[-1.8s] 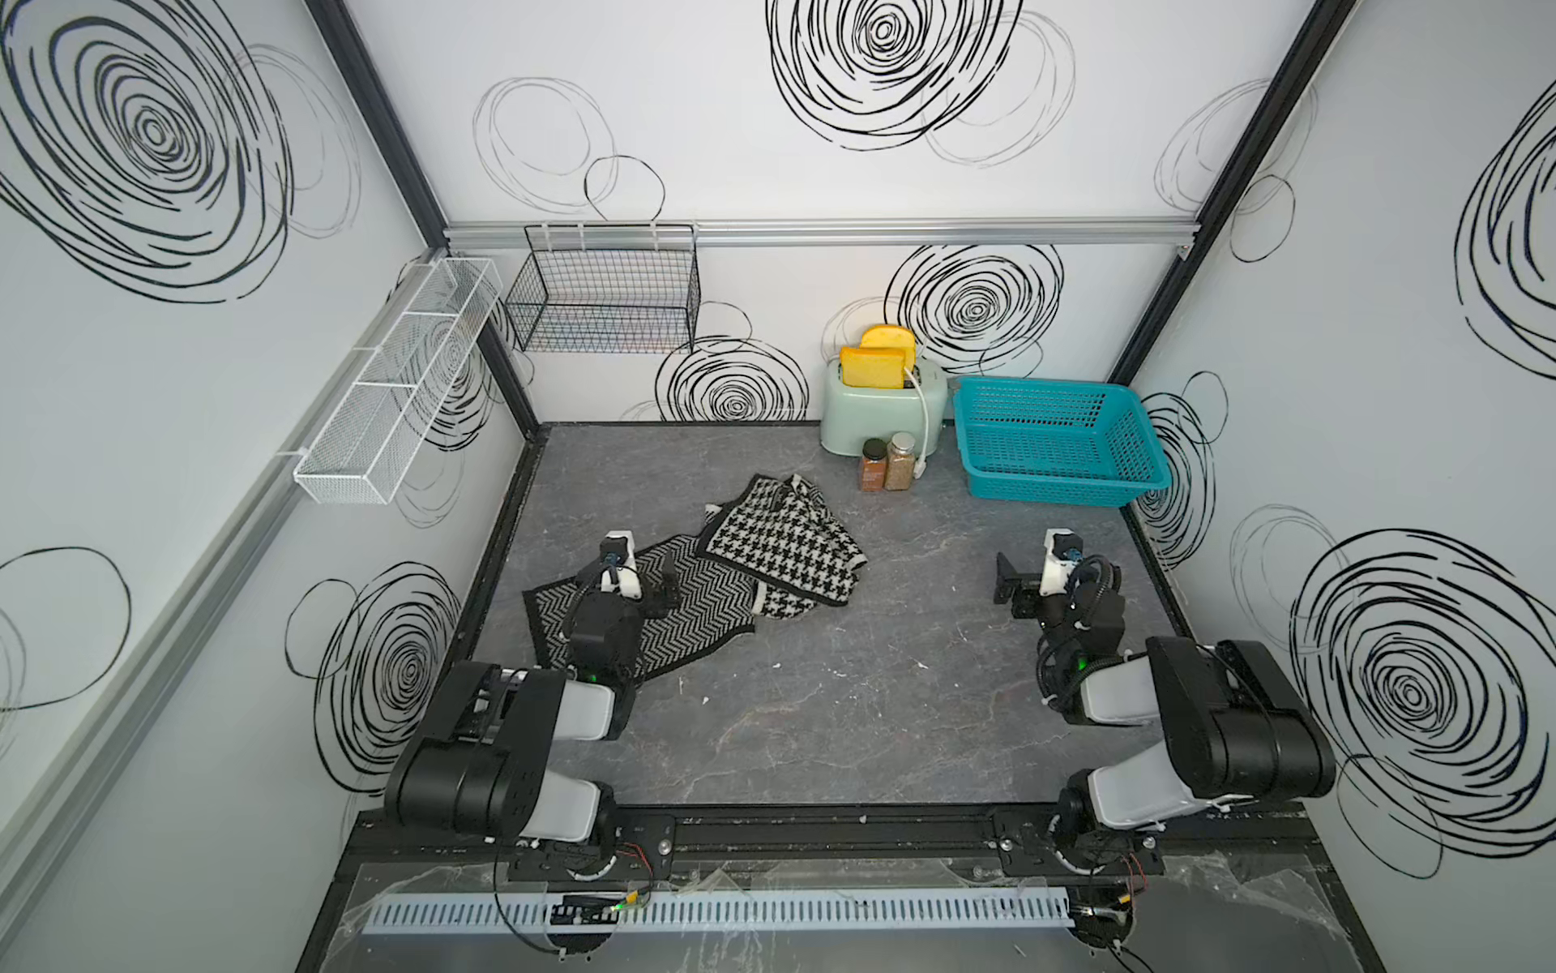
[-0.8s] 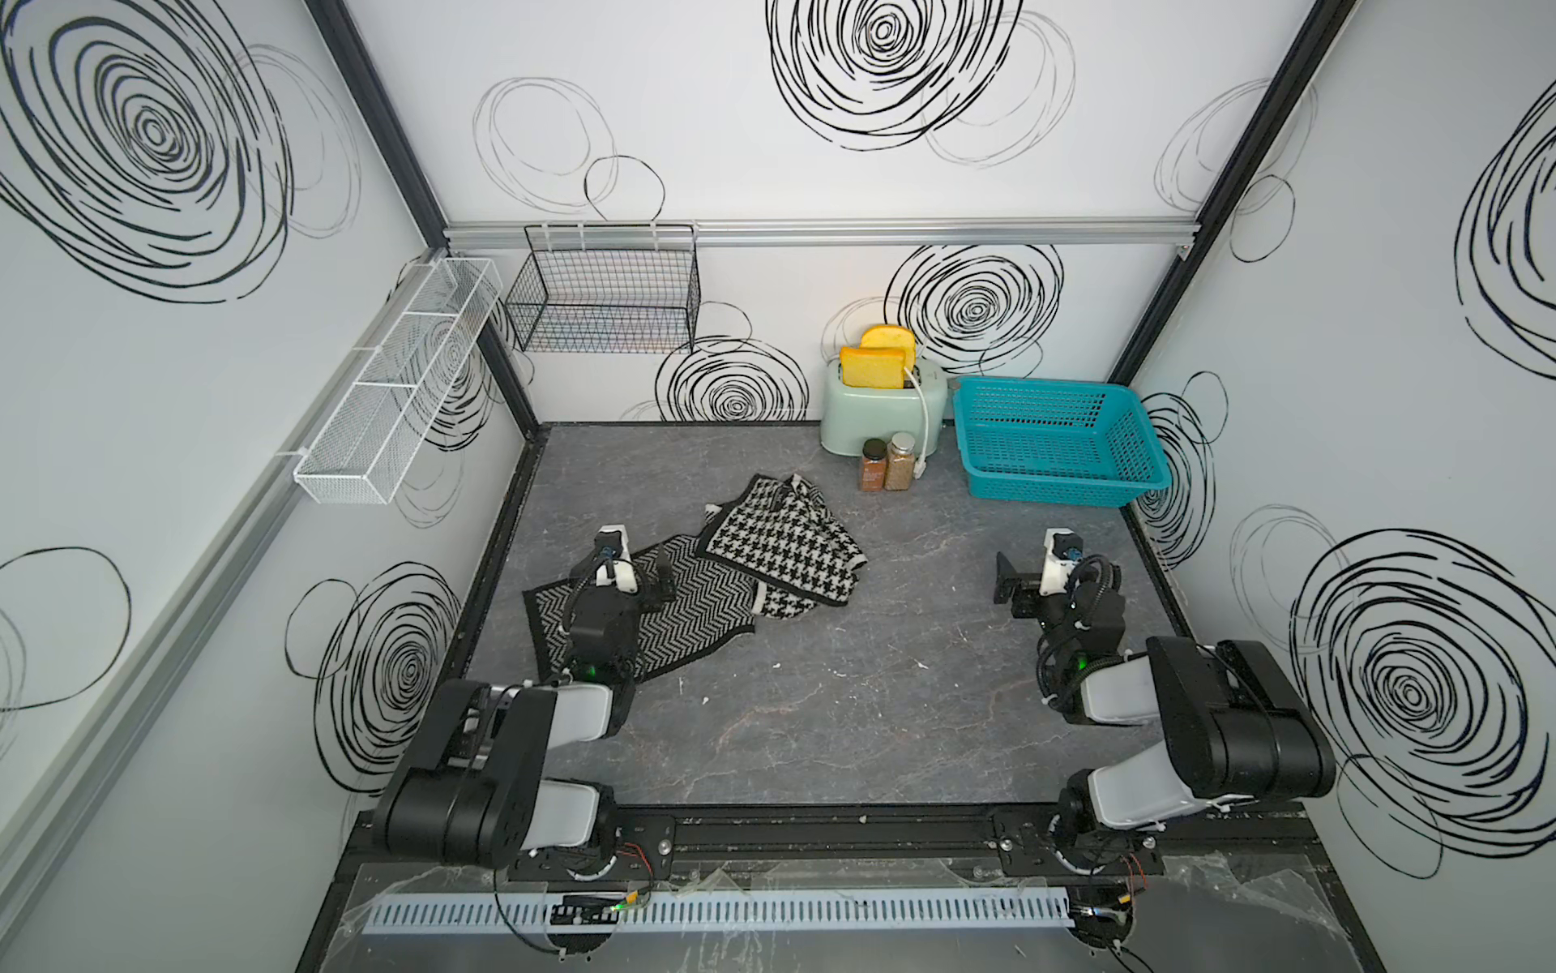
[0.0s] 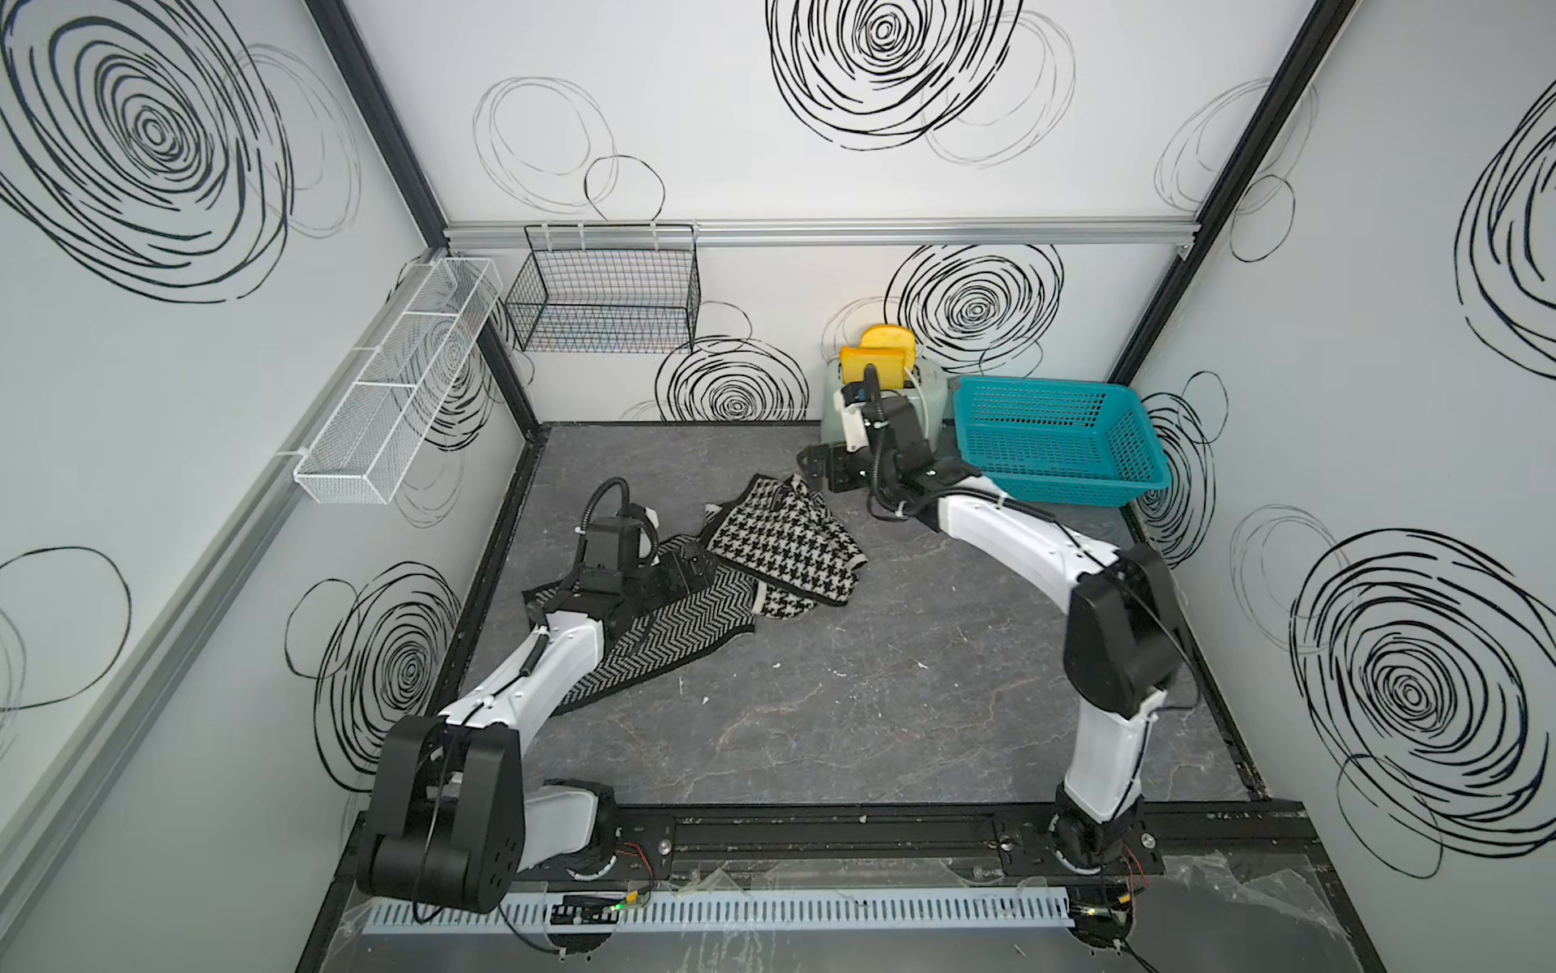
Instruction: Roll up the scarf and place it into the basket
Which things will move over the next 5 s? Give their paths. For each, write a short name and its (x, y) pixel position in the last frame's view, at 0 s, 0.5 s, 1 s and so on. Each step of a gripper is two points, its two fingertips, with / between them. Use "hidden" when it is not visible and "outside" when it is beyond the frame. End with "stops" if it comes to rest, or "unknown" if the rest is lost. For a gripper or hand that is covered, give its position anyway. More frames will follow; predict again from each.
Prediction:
black and white patterned scarf: (715, 581) (715, 581) (798, 596) (814, 598) (814, 598) (812, 598) (812, 591) (783, 557) (832, 523) (895, 555) (883, 557)
left gripper: (686, 538)/(715, 577) (671, 596)/(686, 623) (683, 598)/(694, 615) (684, 598)/(693, 613) (683, 598)/(691, 613) (673, 596)/(681, 611) (669, 589)/(676, 603) (630, 572)/(637, 586) (593, 584)/(600, 601) (588, 589)/(596, 606) (725, 569)/(732, 586)
right gripper: (800, 455)/(812, 486) (788, 521)/(793, 542) (893, 561)/(898, 577) (885, 491)/(892, 518) (848, 515)/(854, 540) (853, 533)/(858, 542) (873, 496)/(878, 506) (958, 423)/(958, 433) (1118, 287)/(1118, 302) (1240, 263)/(1237, 280) (1184, 307)/(1182, 322)

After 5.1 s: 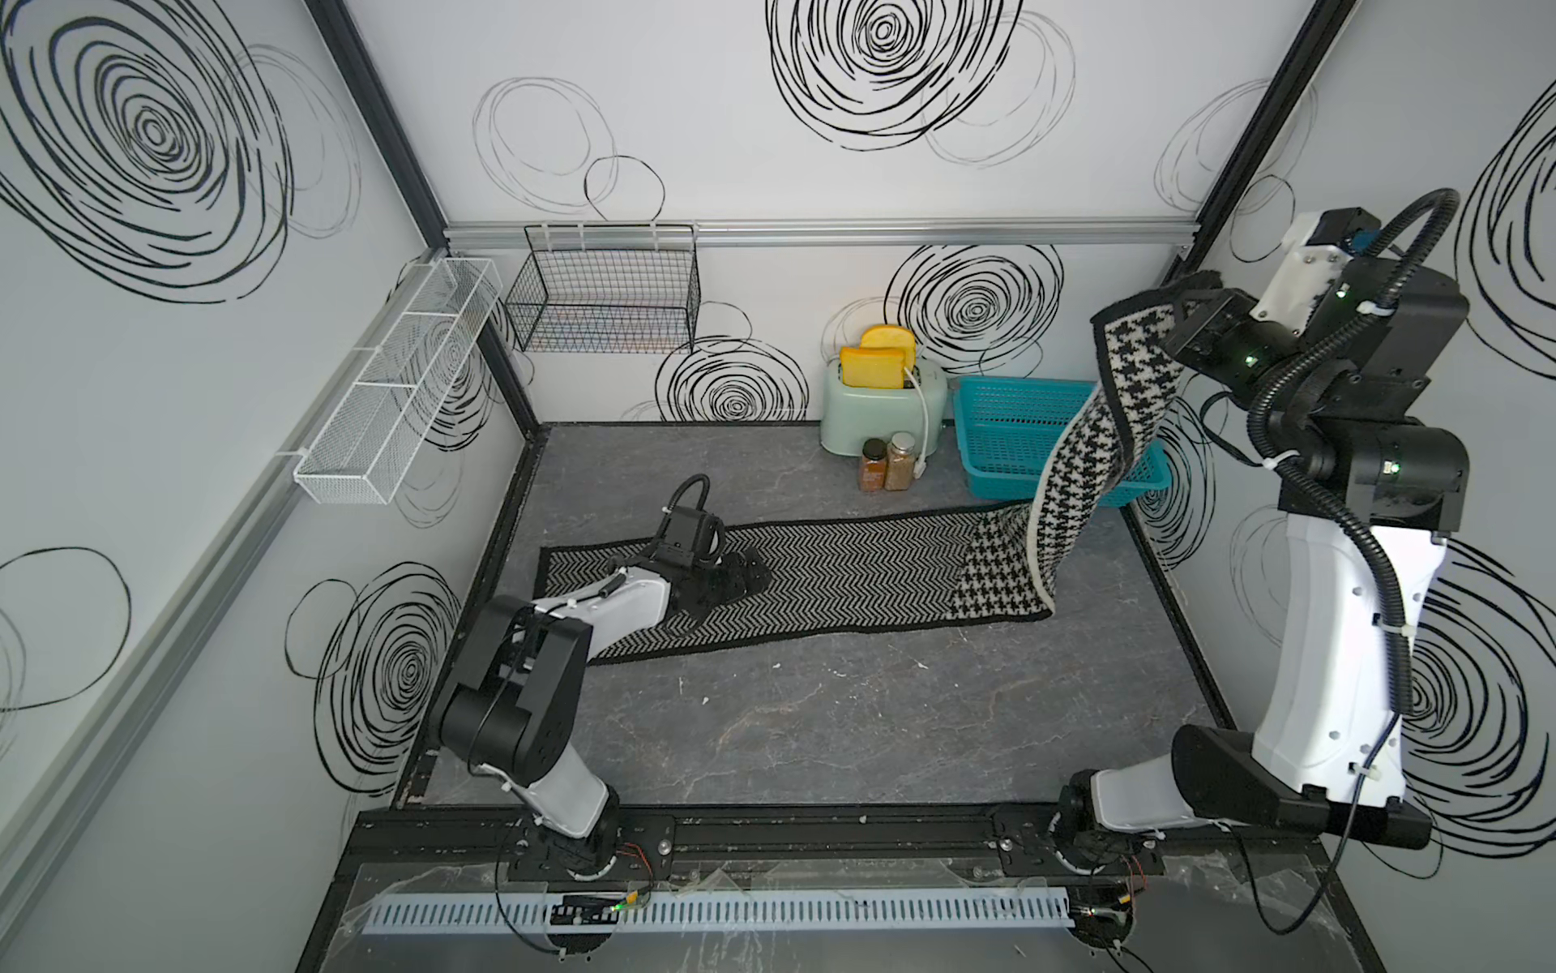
black and white patterned scarf: (880, 557) (841, 562) (822, 574) (824, 577) (826, 581) (812, 586) (786, 599) (777, 605) (773, 608) (788, 595) (789, 589)
left gripper: (761, 564)/(768, 581) (683, 567)/(688, 584) (700, 574)/(705, 591) (747, 536)/(738, 564) (794, 499)/(771, 536) (781, 437)/(795, 467) (818, 441)/(821, 495) (850, 492)/(844, 539) (862, 542)/(858, 560) (854, 470)/(853, 480) (827, 409)/(827, 418)
right gripper: (1169, 319)/(1167, 333) (1150, 343)/(1148, 358) (1075, 362)/(1075, 375) (1049, 358)/(1049, 369) (1024, 353)/(1024, 363) (958, 414)/(958, 424) (906, 510)/(906, 517) (887, 537)/(887, 544) (880, 541)/(880, 550) (953, 462)/(956, 475) (968, 507)/(988, 531)

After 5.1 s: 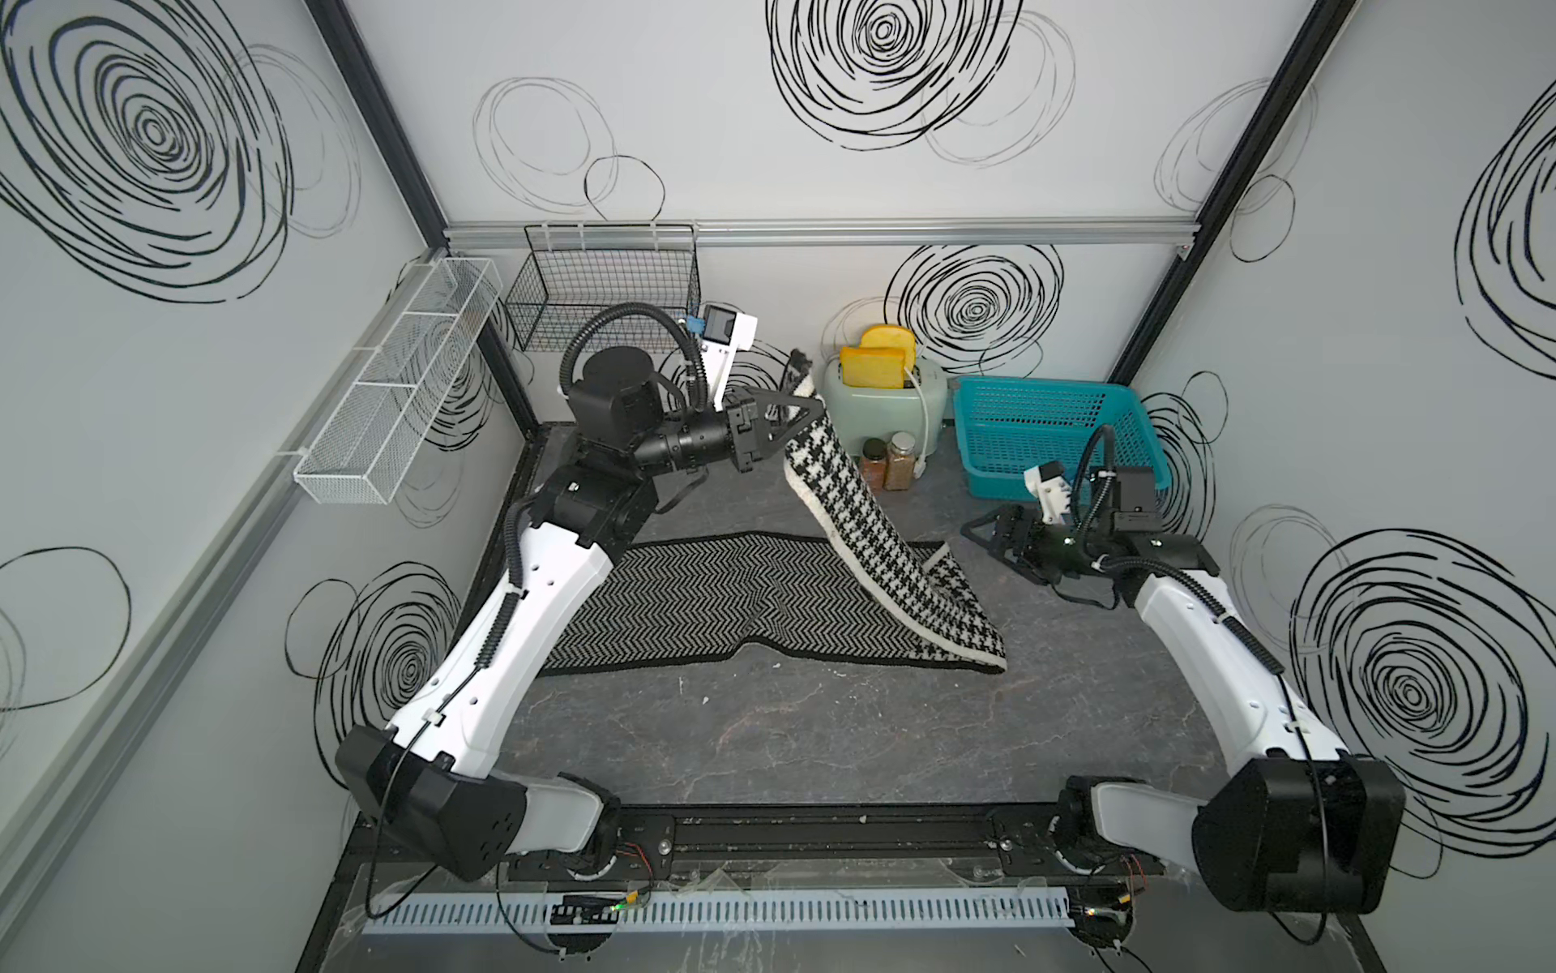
black and white patterned scarf: (788, 589) (778, 591) (776, 589) (782, 586) (792, 581) (791, 579) (778, 579) (775, 583) (774, 588) (771, 591) (757, 595)
left gripper: (822, 404)/(822, 414) (793, 423)/(793, 433) (778, 428)/(778, 438) (771, 430)/(771, 440) (765, 434)/(765, 443) (744, 430)/(744, 439) (728, 436)/(728, 446) (677, 475)/(677, 485) (646, 514)/(646, 523) (617, 536)/(617, 546) (602, 536)/(602, 546)
right gripper: (963, 525)/(987, 552) (960, 555)/(972, 584) (948, 577)/(958, 601) (970, 560)/(977, 580) (996, 537)/(1000, 552) (1004, 525)/(1007, 538) (977, 544)/(979, 556) (958, 555)/(961, 568) (952, 567)/(954, 579) (970, 565)/(974, 581) (966, 561)/(972, 579)

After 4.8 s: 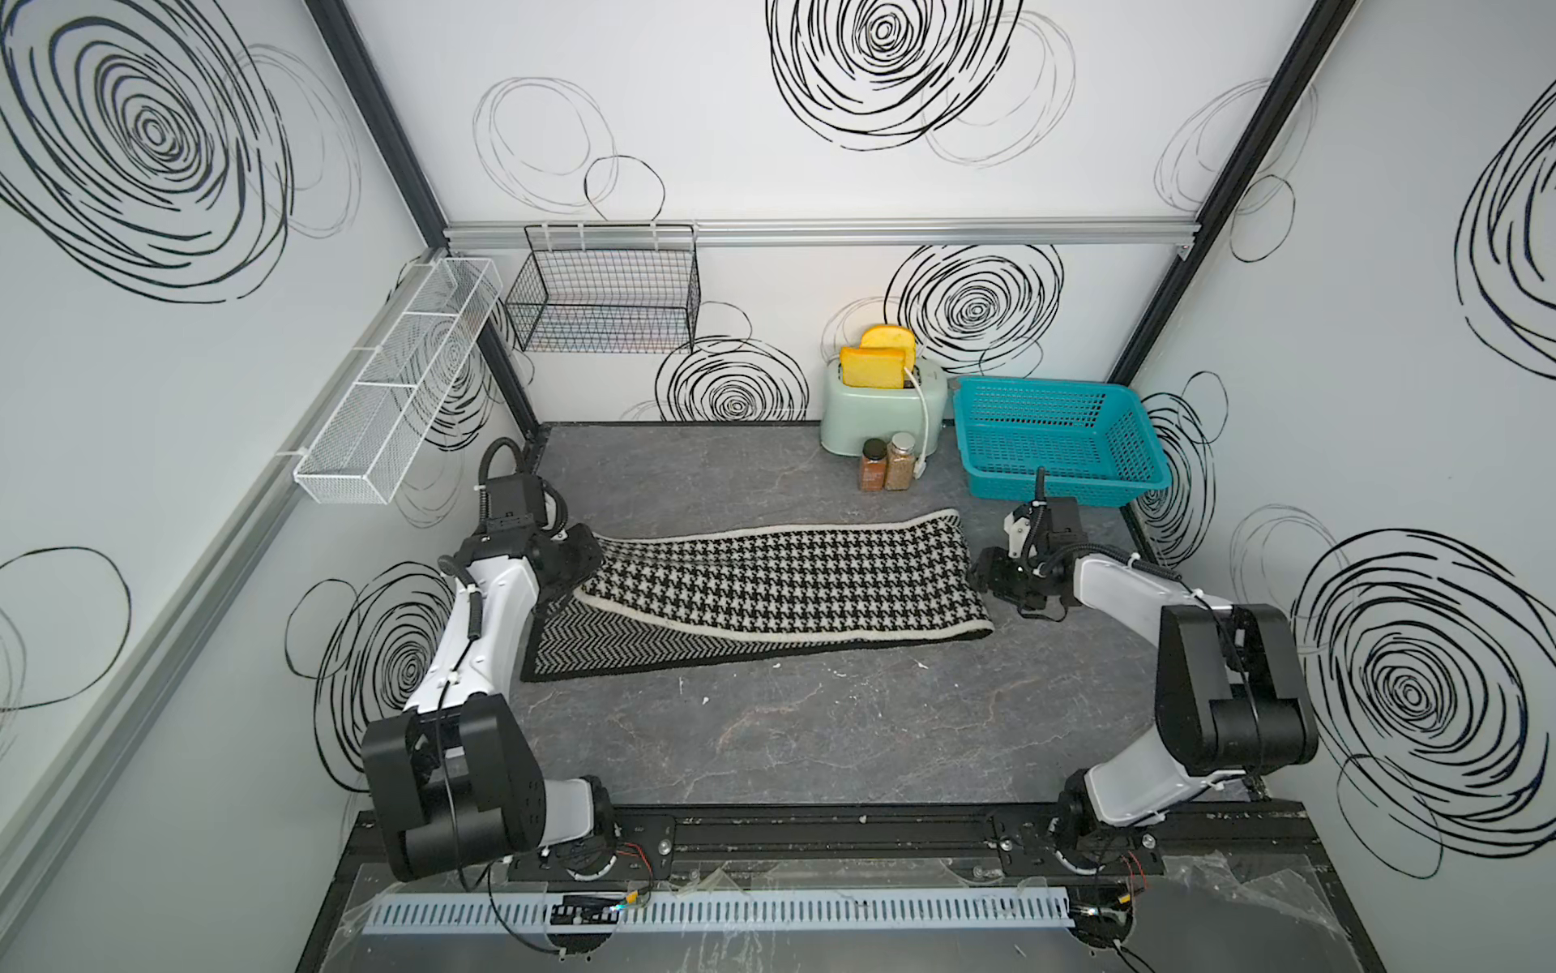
black and white patterned scarf: (759, 596) (754, 594) (739, 592) (721, 594) (779, 580) (818, 592) (824, 596) (819, 586) (825, 592) stops
left gripper: (598, 550)/(598, 559) (608, 516)/(608, 525) (604, 501)/(604, 511) (602, 491)/(602, 501) (626, 496)/(626, 505) (652, 535)/(652, 545) (661, 540)/(661, 550) (673, 469)/(673, 479) (636, 540)/(636, 549) (599, 583)/(606, 598) (610, 555)/(629, 567)
right gripper: (970, 564)/(977, 584) (960, 557)/(965, 572) (944, 553)/(949, 568) (925, 553)/(930, 568) (993, 545)/(998, 558) (1027, 554)/(1032, 570) (997, 555)/(1004, 574) (972, 586)/(980, 603) stops

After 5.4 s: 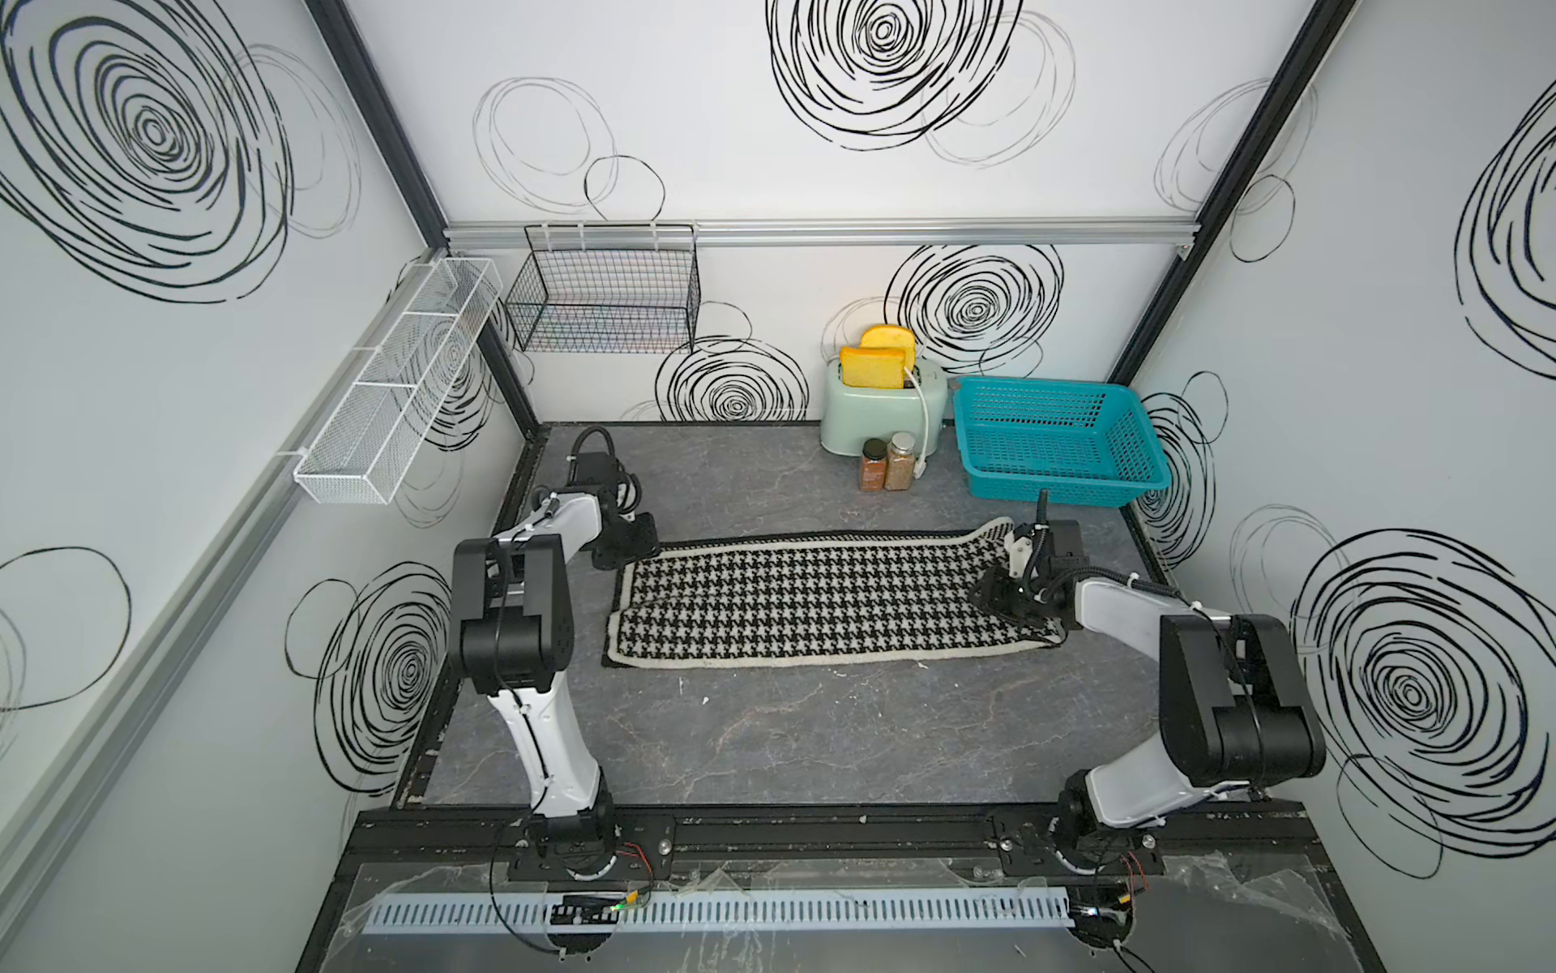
left gripper: (642, 552)/(656, 545) (647, 562)/(664, 557) (652, 545)/(663, 542) (651, 531)/(661, 528) (650, 558)/(660, 552) (646, 583)/(656, 573) (652, 577)/(659, 573) (658, 588)/(663, 598) (647, 586)/(652, 596) (652, 586)/(656, 596) (663, 569)/(668, 578)
right gripper: (977, 586)/(985, 603) (975, 586)/(982, 603) (976, 590)/(984, 607) (977, 591)/(985, 608) (981, 590)/(988, 607) (986, 588)/(993, 605) (998, 579)/(1005, 597) (1012, 567)/(1019, 585) (991, 567)/(997, 580) (1003, 568)/(1008, 579) (1022, 553)/(1026, 563)

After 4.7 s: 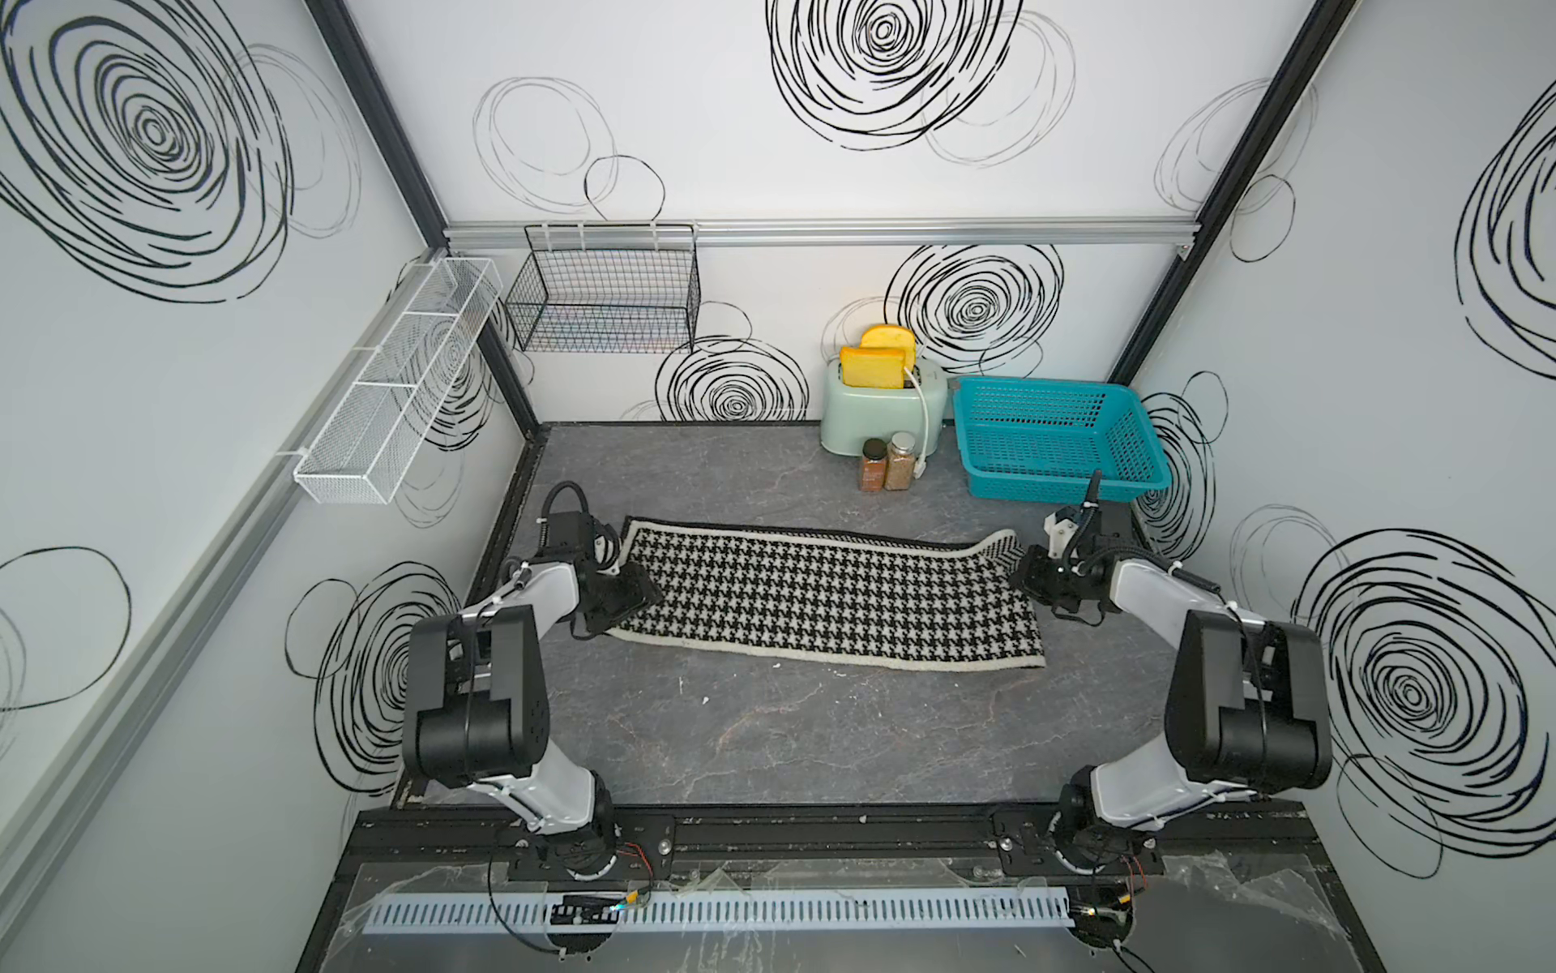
black and white patterned scarf: (827, 594) (844, 586) (880, 572) (885, 577) (856, 586) (821, 595) (815, 598) (807, 596) stops
left gripper: (654, 586)/(659, 596) (669, 557)/(673, 567) (695, 577)/(700, 586) (713, 583)/(716, 595) (711, 594)/(718, 612) (701, 606)/(713, 630) (698, 613)/(710, 637) stops
right gripper: (1011, 569)/(1016, 579) (1028, 542)/(1033, 552) (1053, 496)/(1058, 506) (1011, 481)/(1016, 490) (913, 497)/(918, 507) (819, 524)/(824, 534) (794, 523)/(799, 533) (756, 533)/(761, 543) (744, 547)/(749, 557) (734, 557)/(740, 569) (732, 557)/(742, 579)

